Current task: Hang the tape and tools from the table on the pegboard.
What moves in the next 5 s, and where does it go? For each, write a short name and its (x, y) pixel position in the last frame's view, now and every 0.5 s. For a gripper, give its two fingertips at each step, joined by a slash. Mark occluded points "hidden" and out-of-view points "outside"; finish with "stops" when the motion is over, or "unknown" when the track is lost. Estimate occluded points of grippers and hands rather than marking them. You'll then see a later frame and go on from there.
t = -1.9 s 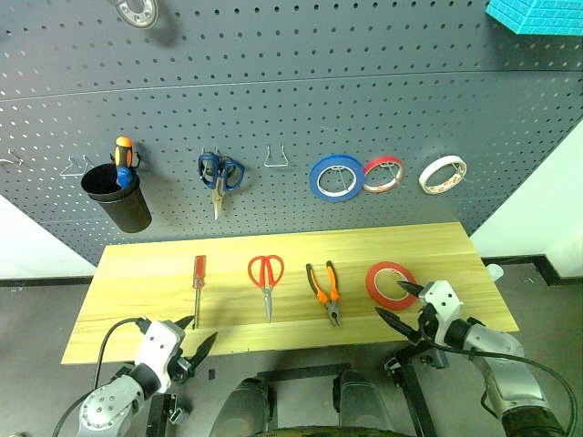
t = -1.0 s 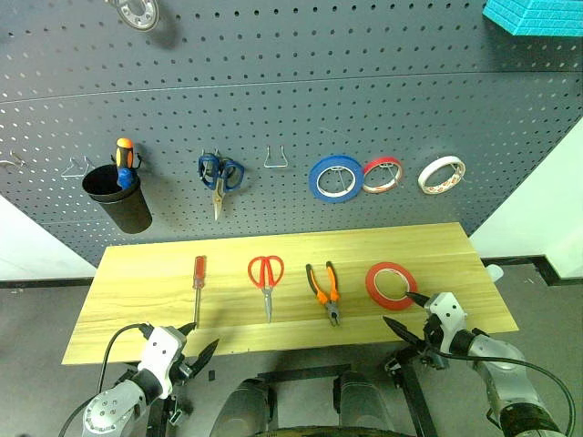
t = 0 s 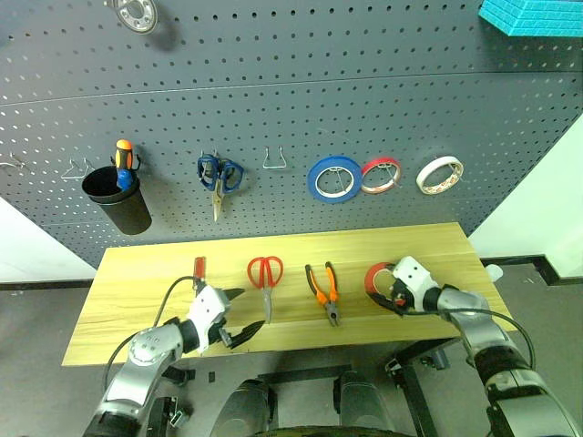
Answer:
large red tape roll: (391, 286) (388, 285) (385, 284) (388, 246) (393, 185) (392, 182) (379, 181) (371, 179) (363, 178) stops
orange and black pliers: (325, 293) (325, 293) (325, 293) (325, 293) (325, 293) (325, 293) (321, 291) (316, 290) (312, 289) (309, 285) (297, 254)
red-handled scissors: (267, 284) (267, 284) (267, 284) (267, 284) (267, 284) (267, 284) (263, 283) (257, 283) (252, 284) stops
red-handled screwdriver: (199, 289) (199, 289) (199, 289) (199, 289) (199, 289) (199, 289) (194, 289) (189, 291) (183, 293) stops
left gripper: (245, 290)/(265, 320) (257, 292)/(275, 325) (270, 294)/(284, 329) (263, 286)/(279, 320) (249, 270)/(269, 301) (244, 273)/(265, 304) (217, 292)/(236, 323) (209, 289)/(226, 320) (210, 288)/(223, 321) (211, 291)/(223, 326) (187, 270)/(209, 299)
right gripper: (385, 266)/(366, 292) (381, 271)/(368, 289) (376, 276)/(370, 286) (378, 248)/(374, 256) (383, 200)/(380, 210) (383, 203)/(376, 225) (352, 263)/(335, 287) (328, 280)/(310, 299) (315, 288)/(302, 297) (312, 291)/(303, 296) (308, 259)/(301, 265)

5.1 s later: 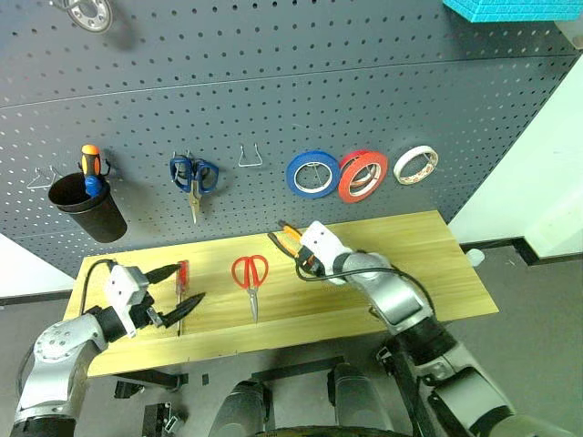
large red tape roll: (363, 178) (363, 177) (363, 177) (365, 174) (365, 172) (366, 170) (373, 171) (381, 171) stops
orange and black pliers: (294, 247) (209, 143) (211, 103) (217, 92) (226, 110) (237, 128) (250, 128) (262, 128) stops
red-handled scissors: (251, 284) (251, 284) (251, 284) (251, 281) (251, 280) (251, 278) (256, 277) (260, 275) stops
red-handled screwdriver: (181, 293) (181, 293) (179, 293) (179, 291) (179, 290) (180, 288) (185, 284) (189, 280) stops
left gripper: (180, 265)/(206, 292) (142, 203)/(181, 224) (154, 204)/(193, 229) (148, 206)/(190, 229) (148, 209)/(191, 233) (154, 217)/(196, 239) (186, 244)/(225, 258) (218, 272)/(254, 277) (240, 274)/(272, 276) (243, 275)/(272, 277) (241, 279)/(270, 281)
right gripper: (307, 251)/(301, 258) (229, 143)/(215, 168) (229, 115)/(211, 130) (235, 103)/(214, 121) (241, 115)/(219, 133) (255, 126)/(226, 155) (287, 172)/(270, 208) (318, 218)/(315, 262) (326, 228)/(324, 272) (332, 230)/(329, 274) (332, 229)/(329, 272)

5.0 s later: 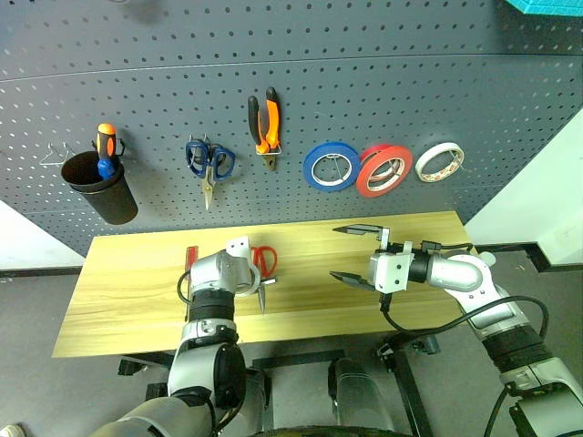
orange and black pliers: (266, 128) (266, 128) (266, 128) (266, 128) (266, 128) (268, 128) (262, 128) (279, 127) (268, 128) stops
red-handled scissors: (261, 275) (261, 275) (261, 275) (261, 275) (261, 275) (255, 271) (202, 268) (136, 195) (185, 168) (202, 178) (195, 176)
left gripper: (241, 279)/(270, 281) (233, 279)/(264, 281) (242, 270)/(270, 273) (247, 276)/(269, 279) (255, 280)/(264, 280) (252, 279)/(260, 279) (198, 283)/(205, 284) (141, 216)/(148, 218) (182, 188)/(189, 191) (178, 201)/(205, 215) (159, 265)/(190, 268)
right gripper: (332, 229)/(329, 272) (332, 229)/(328, 271) (332, 230)/(328, 273) (334, 234)/(330, 276) (345, 262)/(344, 305) (348, 255)/(343, 297) (336, 244)/(333, 291) (315, 224)/(313, 275) (311, 218)/(307, 269) (312, 219)/(309, 270) (315, 225)/(310, 274)

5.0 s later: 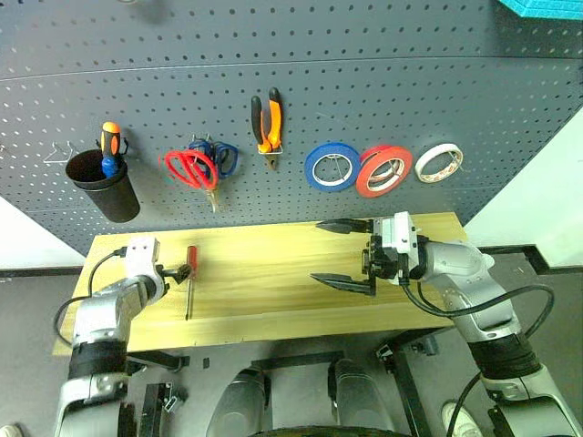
large red tape roll: (383, 171) (381, 171) (378, 170) (382, 171) (382, 171) (382, 171) (382, 171) (380, 172) (377, 176) (377, 179) (377, 182)
orange and black pliers: (268, 128) (266, 128) (263, 128) (266, 128) (268, 128) (268, 128) (266, 129) (267, 131) (266, 136) (267, 141) (268, 145)
red-handled scissors: (195, 176) (197, 176) (190, 177) (202, 175) (198, 177) (195, 176) (198, 175) (204, 178) (203, 182) (203, 186) (205, 189)
red-handled screwdriver: (190, 280) (187, 280) (183, 281) (147, 237) (34, 90) (48, 99) (84, 155) (103, 178) (107, 183) (112, 187) (116, 189)
left gripper: (159, 265)/(190, 268) (170, 267)/(190, 269) (177, 271)/(186, 272) (145, 224)/(157, 229) (30, 80)/(44, 85) (39, 84)/(62, 91) (77, 128)/(111, 146) (132, 216)/(163, 240) (162, 306)/(188, 327) (168, 308)/(192, 328) (174, 305)/(197, 325)
right gripper: (315, 225)/(310, 274) (321, 227)/(315, 276) (325, 227)/(319, 275) (325, 218)/(318, 267) (318, 188)/(312, 241) (320, 189)/(313, 241) (330, 200)/(320, 248) (359, 230)/(347, 270) (404, 280)/(389, 312) stops

